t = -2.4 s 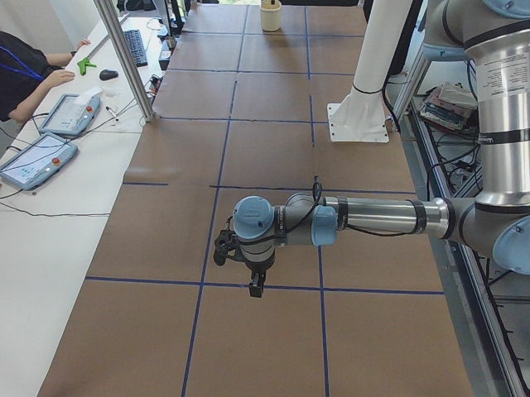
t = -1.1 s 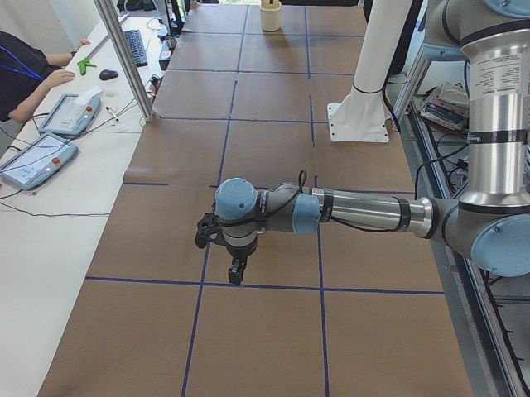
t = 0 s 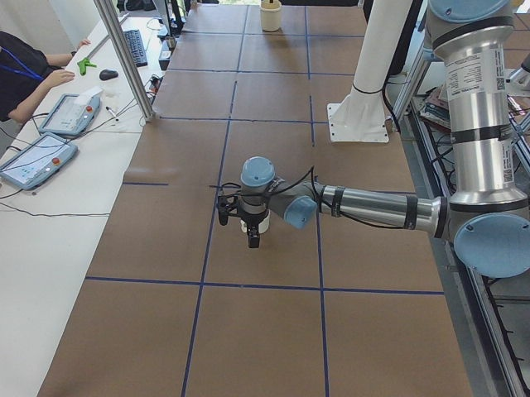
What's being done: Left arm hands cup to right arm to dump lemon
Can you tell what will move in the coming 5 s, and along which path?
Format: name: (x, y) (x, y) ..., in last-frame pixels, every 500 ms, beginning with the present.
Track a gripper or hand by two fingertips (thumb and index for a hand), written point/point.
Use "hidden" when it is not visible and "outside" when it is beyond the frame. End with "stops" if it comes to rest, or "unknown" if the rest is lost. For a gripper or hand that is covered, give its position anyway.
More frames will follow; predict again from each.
white mug: (256, 220) (256, 220) (257, 219) (260, 216) (262, 211) (253, 178) (240, 152) (231, 137) (228, 132) (228, 124) (232, 111)
ID badge on blue lanyard: hidden (50, 84) (48, 80) (39, 70) (30, 60) (24, 51) (11, 49) (3, 46) (1, 48) (1, 53) (3, 55)
hand on the left: (68, 71)/(75, 74) (41, 67)/(47, 74) (42, 73)/(48, 79) (33, 65)/(39, 71) (23, 58)/(31, 63) (17, 55)/(28, 59) (14, 49)/(28, 56) (11, 46)/(25, 55) (5, 47)/(17, 55) (1, 51)/(7, 54) (2, 49)/(8, 54)
robot's left gripper: (251, 246)/(249, 222) (262, 233)/(259, 211) (266, 233)/(262, 213) (264, 226)/(264, 223) (265, 214)/(265, 213) (256, 181)/(256, 181) (242, 148)/(242, 148) (236, 137)/(236, 136) (233, 132)/(233, 132) (231, 125)/(230, 125) (230, 110)/(230, 110)
robot's right gripper: (272, 5)/outside (272, 5)/outside (272, 5)/outside (272, 5)/outside (272, 5)/outside (268, 7)/(265, 0) (255, 18)/(248, 12) (248, 22)/(240, 16) (244, 29)/(235, 23) (245, 55)/(234, 48) (255, 83)/(244, 73)

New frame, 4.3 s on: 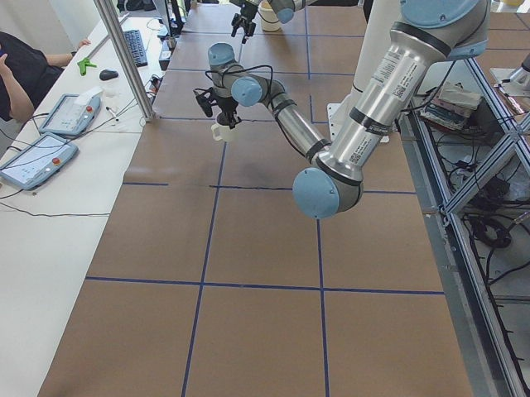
white mug: (227, 128) (231, 115) (235, 102) (239, 91) (244, 88) (249, 85) (251, 84) (252, 82) (253, 81) hidden hidden
ID badge on blue lanyard: (0, 53) (2, 55) (5, 56) (7, 57) (10, 54) (13, 51) (12, 48) (8, 46) (5, 44) hidden hidden
hand on the left: (0, 51)/(7, 55) (2, 49)/(8, 54) (4, 47)/(9, 54) (6, 46)/(11, 54) (8, 49)/(18, 54) (11, 52)/(24, 54) (9, 52)/(23, 53) (6, 50)/(19, 51) (3, 49)/(14, 50) (2, 50)/(11, 53) (1, 51)/(8, 56)
robot's left gripper: (232, 128)/(232, 128) (229, 115)/(229, 115) (235, 100)/(235, 100) (245, 91)/(244, 90) (253, 87)/(252, 86) (256, 85)/(256, 85) (256, 84)/(256, 83) (257, 82)/(256, 82) (259, 81)/(259, 80) (259, 80)/(250, 68) (249, 103)/(240, 87)
robot's right gripper: (243, 45)/(234, 39) (251, 76)/(240, 68) (258, 89)/(247, 79) stops

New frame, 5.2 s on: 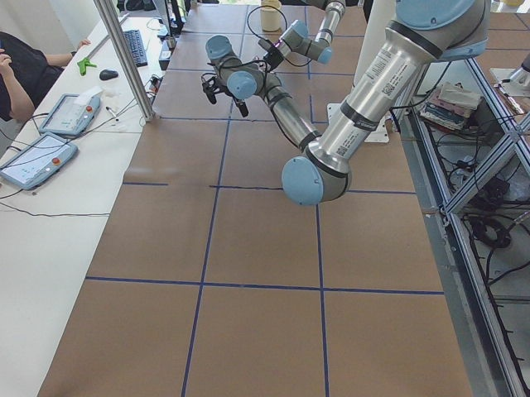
white mug: hidden (241, 49) (249, 39) (263, 22) (276, 7) (272, 4) (268, 2) hidden hidden hidden hidden
ID badge on blue lanyard: hidden hidden hidden hidden hidden hidden (34, 58) (30, 55) (16, 51) stops
hand on the left: (2, 50)/(9, 56) (0, 51)/(5, 56) (0, 51)/(4, 56) (0, 51)/(5, 55) (1, 51)/(8, 55) (14, 54)/(21, 55) (25, 55)/(32, 54) (23, 52)/(30, 52) (13, 53)/(23, 50) (10, 54)/(22, 49) (15, 55)/(25, 48)
robot's left gripper: (245, 119)/(238, 102) (234, 166)/(237, 147) (229, 192)/(237, 173) stops
robot's right gripper: (255, 88)/(245, 79) (245, 71)/(239, 62) (252, 42)/(246, 35) (268, 24)/(261, 18) (283, 16)/(277, 14) (277, 6)/(275, 11) outside/(268, 6) outside outside outside outside

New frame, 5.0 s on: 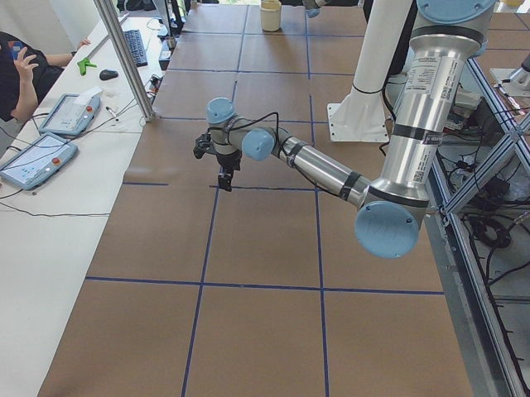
ID badge on blue lanyard: (16, 49) (13, 51) (10, 51) (8, 50) hidden hidden hidden hidden (5, 52) (0, 52) hidden
hand on the left: (16, 55)/(26, 48) (12, 51)/(25, 52) (8, 50)/(22, 54) (5, 50)/(18, 54) (3, 49)/(16, 54) stops
robot's left gripper: (229, 190)/(237, 171) (229, 191)/(237, 172) (229, 192)/(237, 173) (229, 192)/(237, 173) (229, 192)/(238, 173) (229, 193)/(238, 173) (230, 192)/(237, 173) (232, 177)/(237, 158) (233, 153)/(237, 134) (238, 126)/(238, 108) (236, 102)/(231, 86)
robot's right gripper: outside outside outside outside outside outside (252, 9)/(248, 4) (233, 30)/(228, 25) (228, 67)/(223, 59) (227, 90)/(223, 79) (233, 102)/(229, 89)

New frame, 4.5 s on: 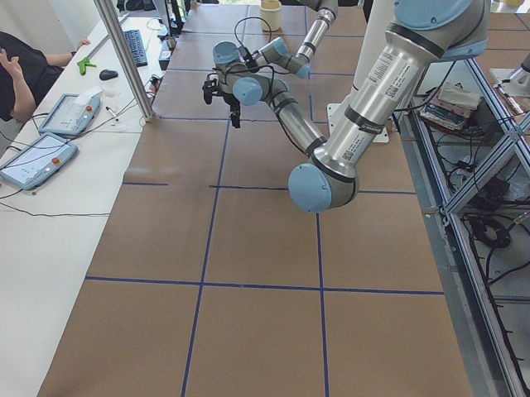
white mug: hidden hidden hidden (236, 95) (237, 96) (238, 96) (238, 97) (238, 97) (238, 97) (233, 102) (223, 112)
robot's left gripper: (238, 127)/(238, 109) (236, 103)/(232, 86) (240, 99)/(235, 84) (245, 101)/(241, 87) (245, 101)/(241, 91) (243, 102)/(240, 94) (244, 104)/(241, 97) (244, 102)/(243, 100) (244, 102)/(244, 101) (244, 103)/(243, 102) (237, 104)/(237, 103)
robot's right gripper: (227, 89)/(223, 79) (233, 102)/(229, 89) (239, 106)/(235, 93) (239, 106)/(235, 93) (240, 106)/(235, 93) (242, 107)/(237, 95) (242, 108)/(237, 95) (242, 108)/(237, 95) (246, 110)/(241, 95) stops

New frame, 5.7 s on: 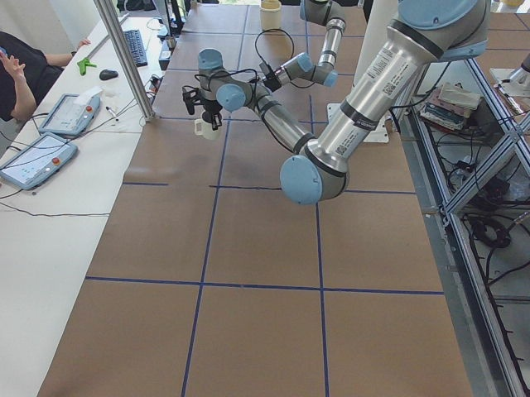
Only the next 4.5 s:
white mug: (210, 126) (222, 152) (234, 179) (243, 202) (246, 216) (247, 220) stops
hand on the left: (1, 54)/(12, 56) (1, 55)/(10, 56) (0, 56)/(8, 56) (0, 56)/(9, 58) (0, 55)/(10, 61) (1, 55)/(6, 61) (1, 54)/(5, 59) (0, 53)/(5, 57) (0, 52)/(5, 55) (0, 57)/(2, 60)
robot's left gripper: (215, 129)/(215, 128) (224, 148)/(224, 147) (232, 180)/(232, 179) (244, 210)/(244, 209) (244, 225)/(245, 224) (245, 230)/(245, 229) (251, 226)/(251, 224) (251, 230)/(251, 222) (239, 237)/(245, 215) (228, 265)/(238, 239)
robot's right gripper: (248, 107)/(242, 94) (239, 105)/(232, 93) (233, 83)/(228, 73) (232, 49)/(229, 40) (235, 35)/(232, 27) (235, 32)/(232, 25) (235, 32)/(232, 25) (236, 32)/(233, 25) (241, 29)/(238, 21) (251, 14)/(246, 5)

